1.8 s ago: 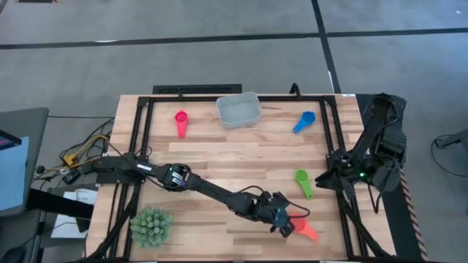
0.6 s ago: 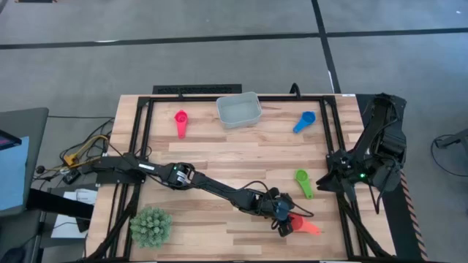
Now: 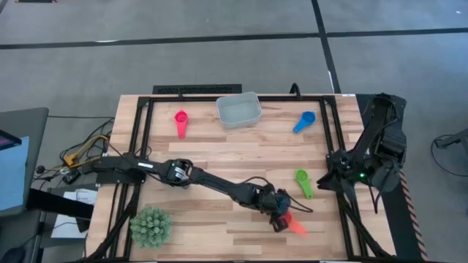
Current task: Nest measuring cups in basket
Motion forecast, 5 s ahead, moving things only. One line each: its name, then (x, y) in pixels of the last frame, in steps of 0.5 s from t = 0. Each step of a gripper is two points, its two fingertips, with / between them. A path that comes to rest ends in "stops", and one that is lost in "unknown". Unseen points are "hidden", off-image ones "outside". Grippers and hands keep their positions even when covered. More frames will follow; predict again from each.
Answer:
orange measuring cup: (292, 223) (249, 195) (234, 180) (197, 174) (178, 174) (174, 175) stops
robot's left gripper: (285, 210)/(285, 211) (244, 179)/(244, 179) (228, 168)/(228, 168) (185, 162)/(185, 162) (169, 165)/(169, 165) (169, 166)/(169, 168) (162, 160)/(164, 168) (171, 148)/(175, 156) (190, 130)/(196, 135) (192, 121)/(198, 124) (192, 124)/(199, 127)
robot's right gripper: (318, 188)/(317, 183) (314, 176)/(314, 172) (310, 164)/(311, 161) (308, 147)/(310, 144) (299, 147)/(302, 145) (290, 153)/(295, 151) (284, 158)/(291, 157) (281, 146)/(288, 147) (306, 122)/(313, 124) (311, 116)/(316, 118) (308, 118)/(312, 120)

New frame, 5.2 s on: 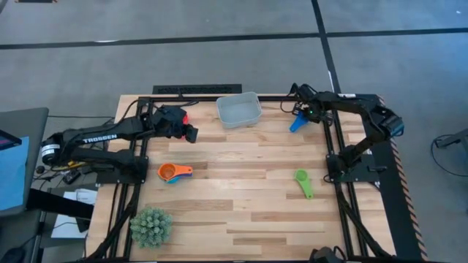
blue measuring cup: (301, 121) (295, 124) (272, 128) (238, 130) (230, 131) (230, 131) (220, 137) (203, 146) (199, 154) (202, 151) (208, 132)
robot's left gripper: (193, 126)/(198, 129) (189, 128)/(192, 130) (185, 135)/(188, 137) (164, 153)/(167, 155) (174, 159)/(176, 160) (186, 174)/(186, 175) (184, 174)/(184, 174) (153, 178)/(153, 178) (153, 176)/(153, 176) (157, 175)/(157, 175) (164, 174)/(164, 174)
robot's right gripper: (308, 118)/(311, 119) (303, 119)/(303, 119) (279, 119)/(279, 119) (242, 119)/(242, 119) (234, 119)/(234, 119) (232, 120)/(232, 120) (226, 123)/(226, 122) (208, 133)/(208, 133) (197, 144)/(197, 144) (204, 139)/(204, 139) (210, 121)/(210, 121)

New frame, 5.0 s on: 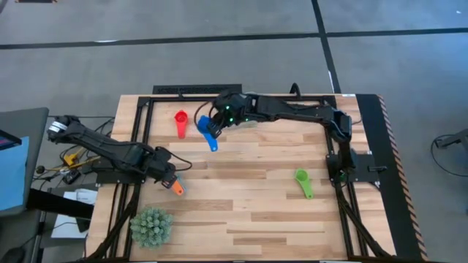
orange measuring cup: (171, 180) (170, 181) (180, 181) (192, 175) (199, 169) (199, 169) (199, 169) (199, 169) (200, 169) stops
teal measuring cup: (173, 180) (172, 181) hidden (194, 175) (201, 169) (201, 169) (201, 169) (201, 169) (201, 169) hidden hidden
blue measuring cup: (208, 132) (214, 125) (222, 121) (230, 120) (224, 142) (208, 155) (200, 163) (202, 167) stops
robot's left gripper: (164, 174)/(164, 174) (173, 173)/(173, 173) (188, 176)/(188, 176) (201, 163)/(201, 163) (198, 153)/(198, 153) (173, 139)/(173, 139) (165, 137)/(168, 138) (165, 137)/(170, 139) (167, 144)/(171, 146) (182, 169)/(185, 171) (195, 179)/(195, 179)
robot's right gripper: (210, 121)/(210, 121) (216, 113)/(216, 113) (223, 106)/(223, 106) (235, 106)/(235, 106) (227, 132)/(227, 132) (214, 146)/(214, 146) (205, 153)/(205, 153) (205, 159)/(207, 158) (206, 157)/(211, 156) (221, 169)/(223, 168) (210, 180)/(211, 179)

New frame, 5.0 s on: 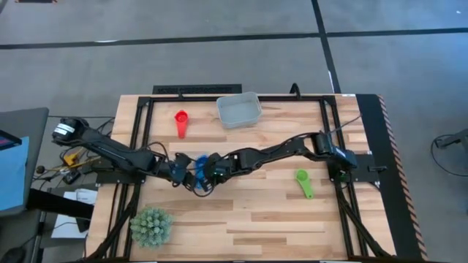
red measuring cup: (181, 123) (181, 123) (181, 123) (181, 123) (181, 123) (181, 123) (181, 123) (181, 124) (183, 133) (192, 151) (198, 163)
robot's left gripper: (195, 179)/(195, 179) (200, 181)/(201, 181) (203, 176)/(204, 176) (198, 174)/(199, 174) (187, 148)/(188, 148) (175, 122)/(181, 122) (176, 115)/(181, 116) (176, 119)/(180, 120) (181, 120)/(181, 120) (190, 138)/(190, 138) (199, 157)/(199, 157)
robot's right gripper: (210, 180)/(211, 179) (224, 175)/(225, 175) (233, 147)/(236, 143) (261, 140)/(265, 137) (273, 145)/(276, 142) (282, 149)/(285, 147) (279, 144)/(284, 142) (280, 144)/(284, 142) (281, 136)/(284, 135) (277, 121)/(278, 121) (278, 126)/(278, 126)

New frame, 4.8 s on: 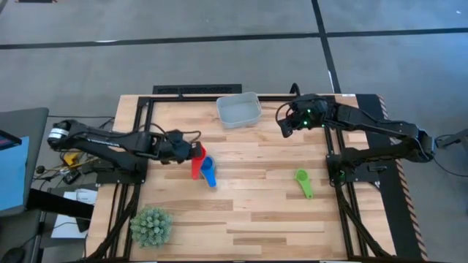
red measuring cup: (197, 161) (199, 165) (201, 168) (203, 171) stops
robot's left gripper: (196, 153)/(196, 153) (204, 159)/(204, 159) (200, 160)/(200, 160) (200, 164)/(200, 164) (197, 165)/(202, 163) (189, 179)/(195, 178) (196, 180)/(199, 180) (205, 181)/(206, 181) (205, 182)/(205, 182) (203, 182)/(203, 183) (199, 175)/(199, 175)
robot's right gripper: (277, 122)/(278, 122) (277, 129)/(278, 128) (278, 131)/(278, 130) (278, 132)/(279, 131) (279, 133)/(280, 132) (276, 141)/(277, 141) (245, 160)/(246, 160) (233, 171)/(233, 170) (227, 171)/(227, 171) (214, 177)/(214, 177) (236, 170)/(237, 170)

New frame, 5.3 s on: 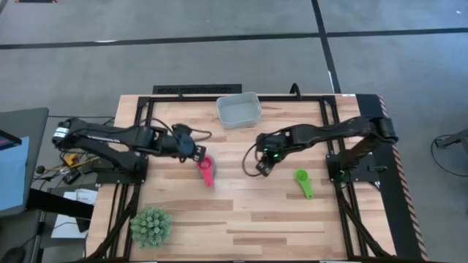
green measuring cup: (303, 183) (303, 183) (303, 183) (298, 186) (268, 178) (233, 170) (204, 169) stops
robot's left gripper: (199, 149)/(199, 149) (202, 139)/(204, 139) (202, 136)/(205, 138) (197, 139)/(200, 142) (187, 142)/(190, 144) (178, 133)/(181, 135) (172, 129)/(175, 131) (167, 130)/(170, 133) stops
robot's right gripper: (260, 165)/(263, 162) (299, 171)/(304, 167) (303, 173)/(307, 170) (298, 176)/(299, 175) (271, 167)/(272, 166) (238, 159)/(239, 159) (208, 157)/(208, 157) (211, 159)/(211, 159) (208, 158)/(209, 157) (206, 159)/(210, 155) (209, 160)/(218, 155)

